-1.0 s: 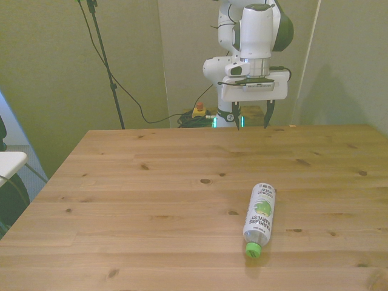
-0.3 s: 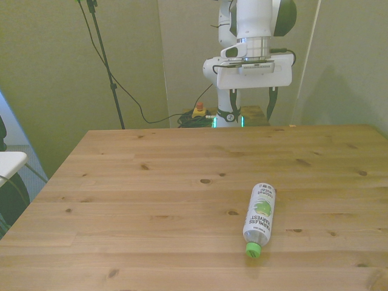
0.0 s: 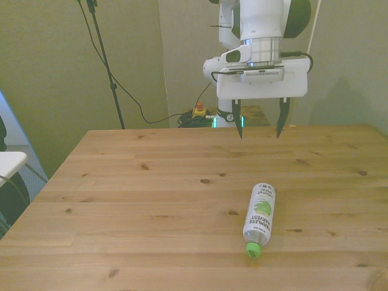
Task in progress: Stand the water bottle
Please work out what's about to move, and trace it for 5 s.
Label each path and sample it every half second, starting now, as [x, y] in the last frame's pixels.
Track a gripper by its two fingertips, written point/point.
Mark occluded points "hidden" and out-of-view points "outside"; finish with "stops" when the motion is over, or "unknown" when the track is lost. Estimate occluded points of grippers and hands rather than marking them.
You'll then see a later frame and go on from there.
coconut water bottle with green cap: [259, 218] [259, 218] [259, 218] [259, 218] [259, 218] [260, 218] [264, 219] [277, 225] [290, 232] [294, 229] [275, 199]
robot gripper: [241, 139]/[278, 138] [220, 182]/[263, 187] [225, 206]/[269, 213] [227, 241]/[270, 252] [234, 249]/[276, 260] [238, 248]/[274, 257] [249, 248]/[270, 253] [268, 241]/[290, 247] [287, 235]/[311, 240] [293, 220]/[318, 225] [271, 180]/[293, 185]

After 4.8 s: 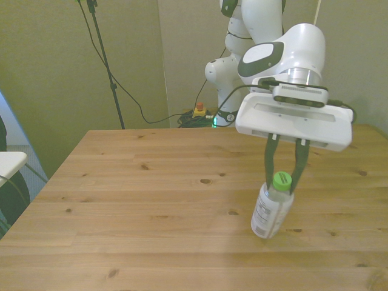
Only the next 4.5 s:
coconut water bottle with green cap: [272, 207] [279, 187] [269, 183] [266, 188] [263, 193] [261, 196] [261, 193] stops
robot gripper: [268, 190]/[290, 195] [276, 166]/[296, 170] [263, 162]/[283, 165] [259, 169]/[279, 172] [254, 175]/[276, 179] [252, 169]/[279, 173] [253, 144]/[290, 148] [250, 122]/[291, 125] [240, 112]/[276, 114] [230, 112]/[263, 115]

